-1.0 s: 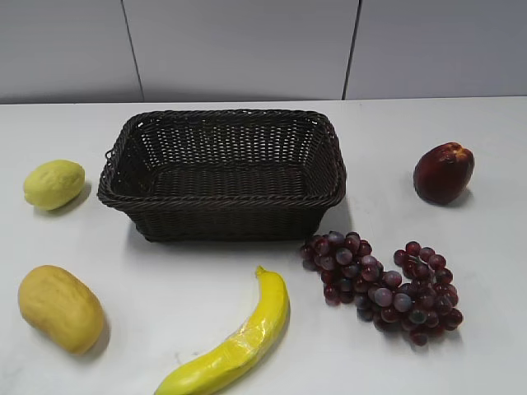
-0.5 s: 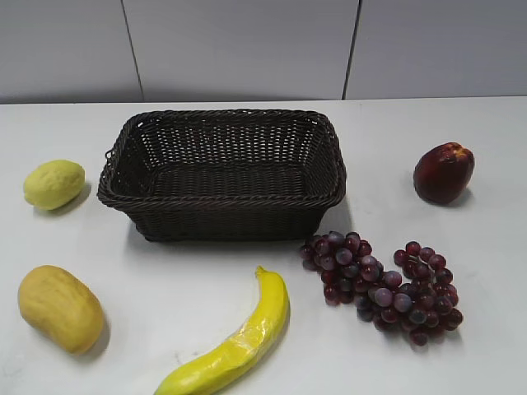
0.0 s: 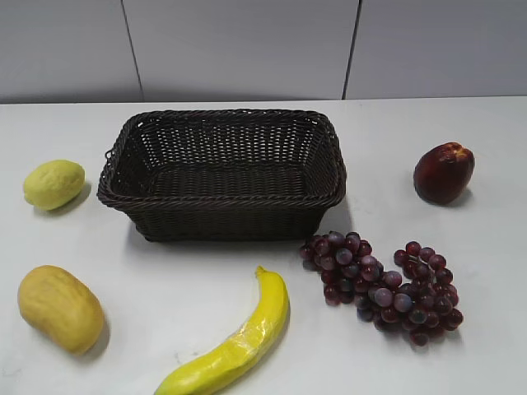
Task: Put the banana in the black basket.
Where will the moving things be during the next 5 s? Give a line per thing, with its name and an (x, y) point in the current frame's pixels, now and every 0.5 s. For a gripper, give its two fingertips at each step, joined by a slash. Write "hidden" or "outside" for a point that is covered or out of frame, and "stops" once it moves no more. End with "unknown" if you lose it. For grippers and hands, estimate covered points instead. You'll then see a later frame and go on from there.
yellow banana: (234, 342) (234, 342) (234, 342) (234, 342) (234, 342) (234, 342) (234, 342) (234, 342) (231, 344) (234, 307) (268, 120)
robot's left gripper: outside outside outside (111, 254)/(153, 282) (219, 296)/(265, 341) (233, 322)/(279, 370) (242, 317)/(284, 368) (241, 327)/(278, 374) (239, 337)/(264, 371) (240, 295)/(271, 328) (284, 95)/(315, 123)

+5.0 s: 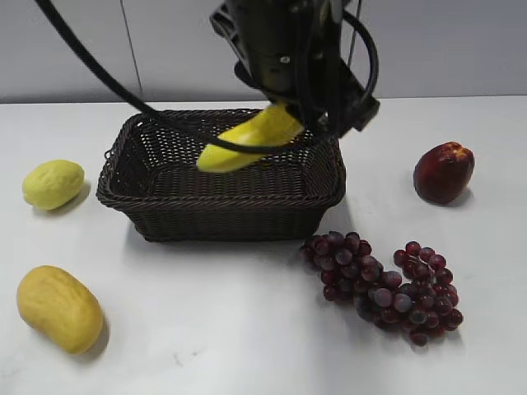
yellow banana: (268, 120) (243, 104) (256, 158) (234, 176) (226, 183) stops
robot's left gripper: (284, 95)/(315, 123) (248, 87)/(274, 109) (231, 104)/(268, 138) (185, 84)/(230, 118) (142, 49)/(191, 71) outside/(4, 110) outside outside stops

